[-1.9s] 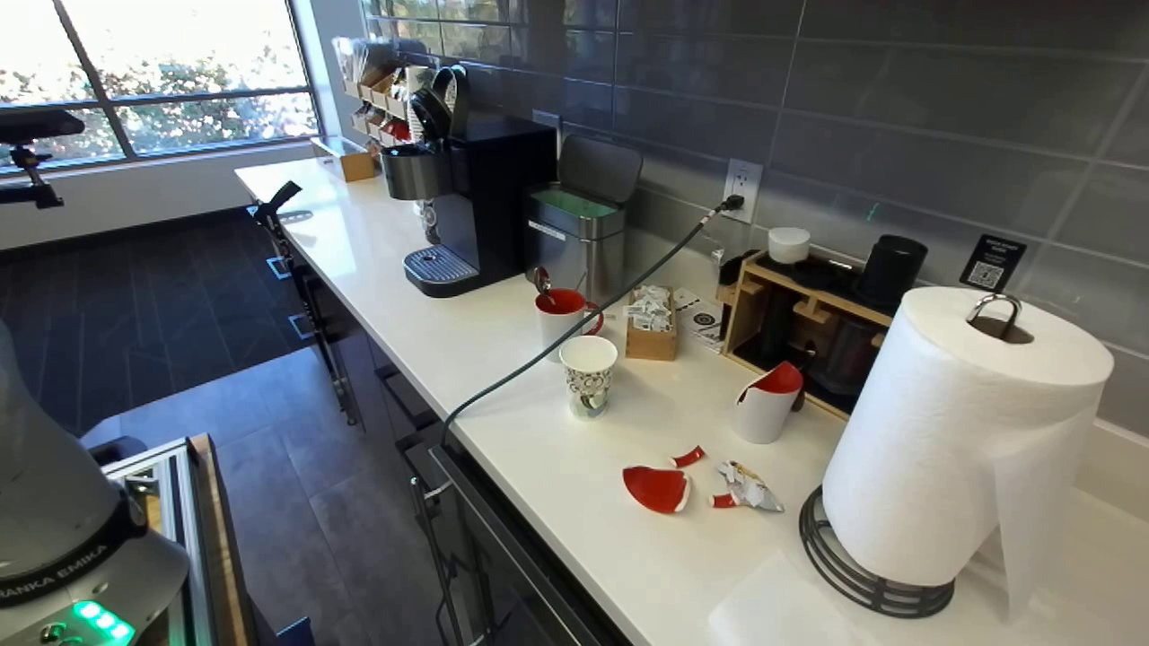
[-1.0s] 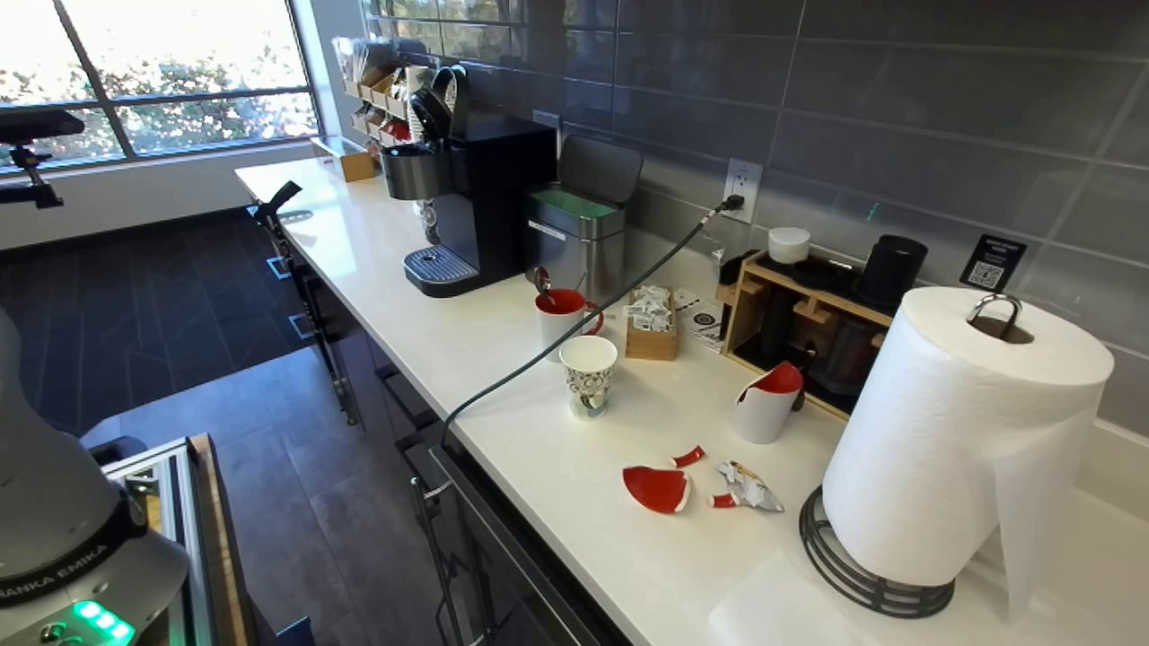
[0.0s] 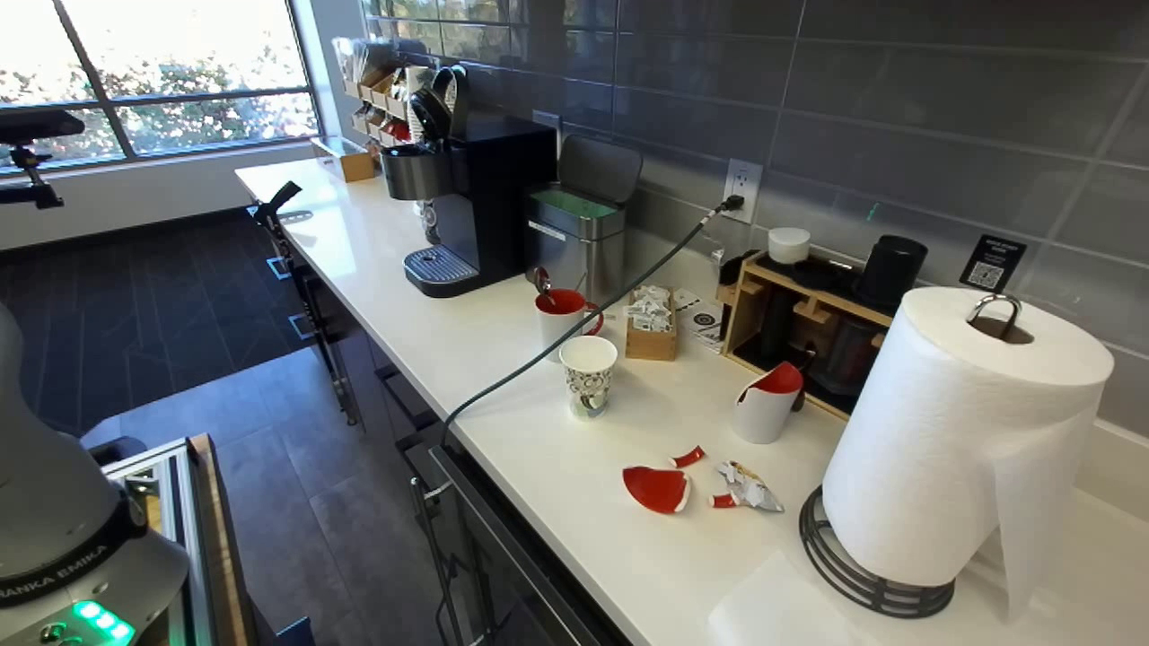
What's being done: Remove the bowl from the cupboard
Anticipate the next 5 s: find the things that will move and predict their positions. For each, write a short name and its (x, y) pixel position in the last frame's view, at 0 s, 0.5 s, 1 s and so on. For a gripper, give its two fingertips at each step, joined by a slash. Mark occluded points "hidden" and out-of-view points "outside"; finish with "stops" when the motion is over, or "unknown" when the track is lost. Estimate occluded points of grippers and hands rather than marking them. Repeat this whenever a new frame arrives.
patterned paper bowl: hidden hidden hidden hidden (540, 24) (546, 30) (525, 123) (506, 188) (490, 237) (480, 244) (467, 262)
gripper: outside outside outside outside (502, 38)/(501, 39) (504, 32)/(503, 34) (498, 127)/(497, 128) (458, 219)/(457, 221) (459, 246)/(458, 248) (456, 247)/(455, 249) (434, 279)/(434, 280)

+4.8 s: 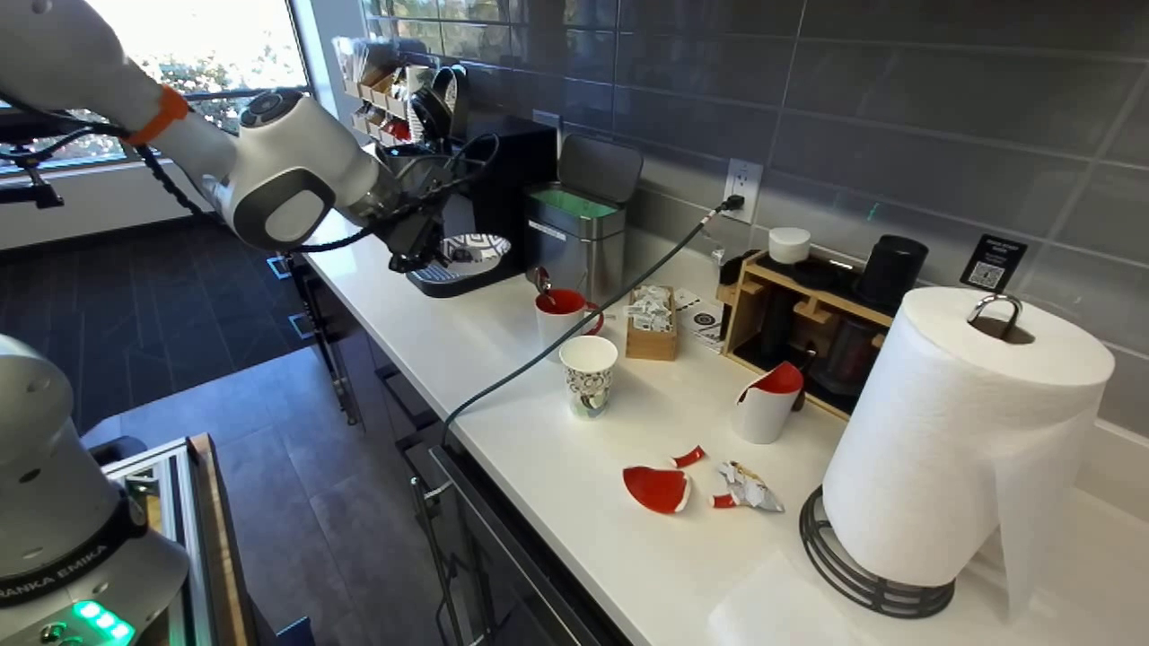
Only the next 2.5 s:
patterned paper bowl: (470, 253) (462, 275) (469, 278) (470, 289) (472, 300) (474, 309)
gripper: (443, 263)/(443, 264) (436, 282)/(436, 283) (443, 287)/(442, 288) (448, 297)/(447, 298) (450, 304)/(449, 305) (450, 311)/(447, 315)

